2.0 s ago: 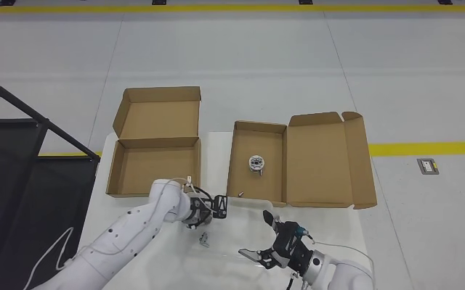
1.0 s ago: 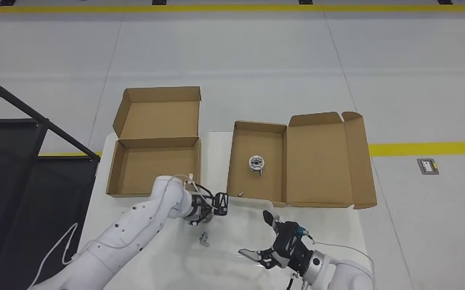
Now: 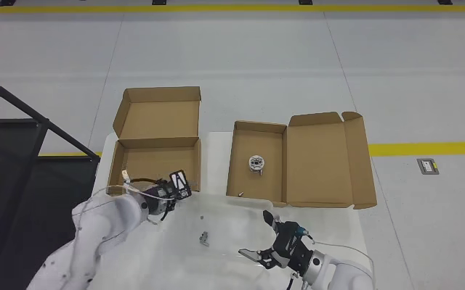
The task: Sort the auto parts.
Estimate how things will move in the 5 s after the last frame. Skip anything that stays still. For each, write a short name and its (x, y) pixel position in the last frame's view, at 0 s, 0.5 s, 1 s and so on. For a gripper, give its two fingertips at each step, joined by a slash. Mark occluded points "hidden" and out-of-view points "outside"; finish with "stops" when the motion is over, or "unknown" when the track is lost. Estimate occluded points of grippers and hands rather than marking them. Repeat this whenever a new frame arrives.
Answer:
round metal flange: hidden (153, 182) (142, 180) (137, 175) (134, 170) (145, 166) (152, 164) (160, 163) (165, 164) (166, 167) (166, 168)
robot's left gripper: (181, 184)/(184, 191) (145, 178)/(150, 185) (143, 180)/(148, 187) (131, 167)/(137, 173) (130, 168)/(137, 172) (142, 163)/(148, 167) (147, 160)/(152, 165) (160, 160)/(164, 165) (162, 160)/(166, 165) (162, 160)/(169, 169) (168, 149)/(177, 165)

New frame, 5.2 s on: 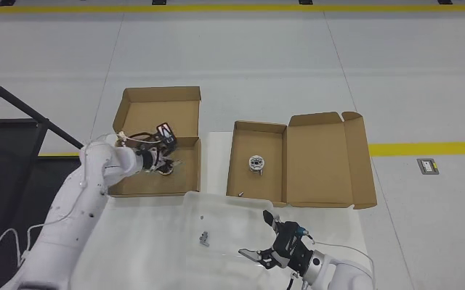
small metal bracket with pins: (204, 239) (204, 239) (204, 239) (204, 239) (204, 239) (204, 239) hidden hidden hidden hidden (134, 175)
robot's left gripper: (172, 147)/(182, 166) (191, 181)/(197, 213) (203, 203)/(203, 255) (203, 204)/(202, 255) (208, 218)/(211, 248) (202, 224)/(206, 250) (201, 223)/(208, 246) (203, 226)/(209, 247) (208, 230)/(209, 233) (192, 195)/(194, 198) (131, 168)/(134, 169)

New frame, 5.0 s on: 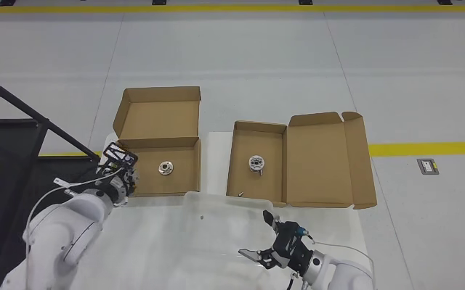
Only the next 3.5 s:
small metal bracket with pins: (134, 175) (131, 173) (137, 161) (153, 172) (166, 174) (172, 176) (179, 175) (179, 175)
robot's left gripper: (131, 168)/(134, 169) (130, 168)/(132, 170) (136, 156)/(138, 157) (154, 167)/(156, 168) (167, 168)/(169, 170) (172, 171)/(173, 172) (164, 160)/(183, 179) (158, 137)/(184, 159)

